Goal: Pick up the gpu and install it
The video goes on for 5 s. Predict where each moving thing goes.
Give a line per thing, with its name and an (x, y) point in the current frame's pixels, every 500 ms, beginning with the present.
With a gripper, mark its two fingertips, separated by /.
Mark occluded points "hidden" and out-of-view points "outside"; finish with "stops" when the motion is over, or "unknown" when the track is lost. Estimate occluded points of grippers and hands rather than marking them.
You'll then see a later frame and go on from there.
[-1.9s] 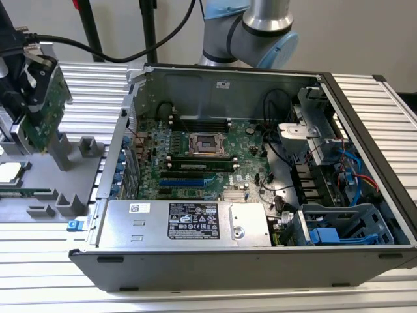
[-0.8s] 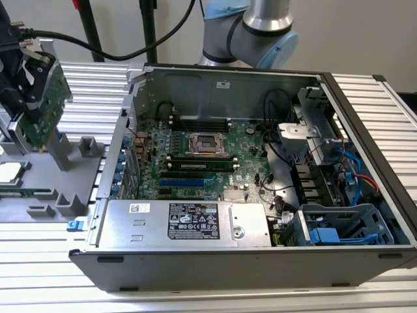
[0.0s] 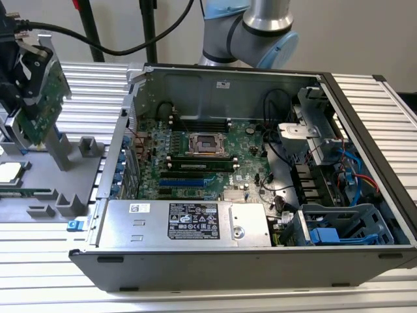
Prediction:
green graphics card: (39, 103) (37, 101) (36, 98) (35, 96) (35, 96) (34, 94) (33, 92) (32, 89) (30, 87) (29, 84) (28, 82)
black two-finger gripper: (23, 119)/(33, 119) (21, 116)/(31, 117) (20, 114)/(29, 114) (19, 112)/(29, 113) (19, 112)/(29, 113) (17, 109)/(27, 110) (16, 107)/(26, 107) (14, 104)/(24, 104) (12, 101)/(23, 102) (10, 98)/(21, 99) (9, 97)/(20, 97)

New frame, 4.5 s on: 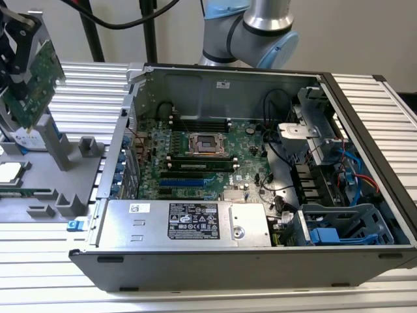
green graphics card: (29, 84) (28, 82) (27, 80) (27, 79) (27, 79) (27, 78) (29, 78) (32, 78) (36, 78) (41, 79) (45, 79)
black two-finger gripper: (10, 98)/(21, 99) (9, 97)/(20, 97) (8, 95)/(19, 95) (8, 94)/(18, 94) (7, 93)/(18, 94) (7, 93)/(18, 93) (10, 93)/(21, 93) (15, 93)/(26, 93) (21, 93)/(31, 93) (26, 93)/(37, 93) (31, 93)/(42, 93)

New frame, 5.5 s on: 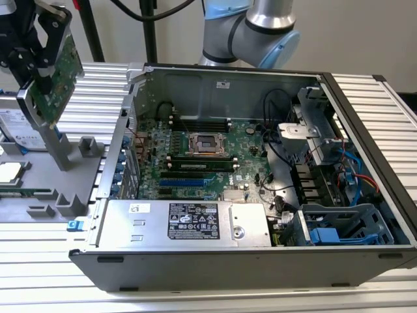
green graphics card: (49, 80) (54, 80) (58, 80) (61, 80) (65, 80) (68, 80) (72, 80) (75, 80) (79, 81) (84, 81) (89, 81)
black two-finger gripper: (36, 93)/(46, 94) (40, 93)/(51, 94) (45, 93)/(55, 94) (49, 93)/(59, 94) (52, 94)/(63, 94) (56, 94)/(67, 94) (60, 94)/(71, 95) (64, 95)/(74, 95) (68, 95)/(78, 95) (74, 95)/(84, 95) (80, 95)/(91, 95)

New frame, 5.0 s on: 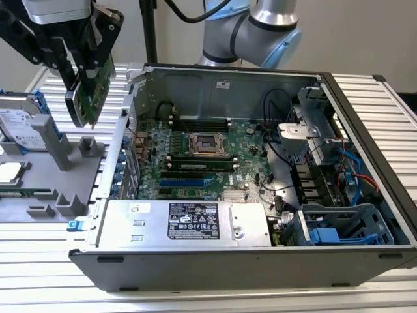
green graphics card: (89, 81) (95, 81) (100, 81) (105, 82) (110, 82) (115, 82) (120, 82) (125, 82) (129, 82) (134, 82) (137, 83)
black two-finger gripper: (80, 95)/(91, 95) (86, 95)/(96, 95) (92, 95)/(102, 96) (98, 95)/(108, 96) (103, 95)/(113, 96) (109, 96)/(119, 96) (114, 96)/(124, 96) (119, 96)/(129, 96) (124, 96)/(134, 96) (128, 96)/(139, 96) (133, 96)/(143, 97)

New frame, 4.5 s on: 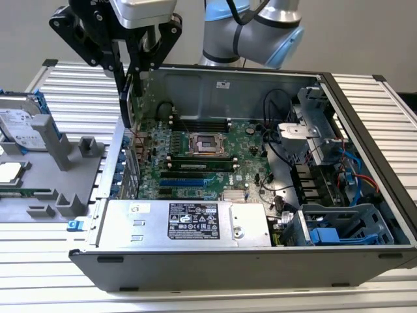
green graphics card: (134, 82) (137, 83) (141, 83) (145, 83) (149, 83) (153, 83) (157, 83) (161, 83) (165, 83) (168, 84) (172, 84)
black two-finger gripper: (128, 96)/(139, 96) (133, 96)/(143, 97) (137, 96)/(147, 97) (141, 96)/(151, 97) (145, 97)/(155, 97) (149, 97)/(160, 97) (153, 97)/(164, 97) (158, 97)/(168, 98) (161, 97)/(172, 98) (164, 97)/(175, 98) (166, 97)/(179, 98)

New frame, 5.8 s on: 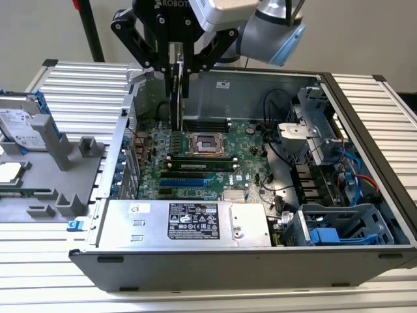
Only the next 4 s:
green graphics card: (177, 84) (181, 84) (185, 84) (189, 84) (193, 85) (197, 85) (200, 85) (203, 85) (206, 85)
black two-finger gripper: (169, 97)/(185, 98) (173, 97)/(189, 98) (177, 97)/(193, 98) (181, 97)/(197, 98) (184, 98)/(201, 98) (188, 98)/(204, 98) (192, 98)/(208, 98) (195, 98)/(211, 99) (198, 98)/(214, 99)

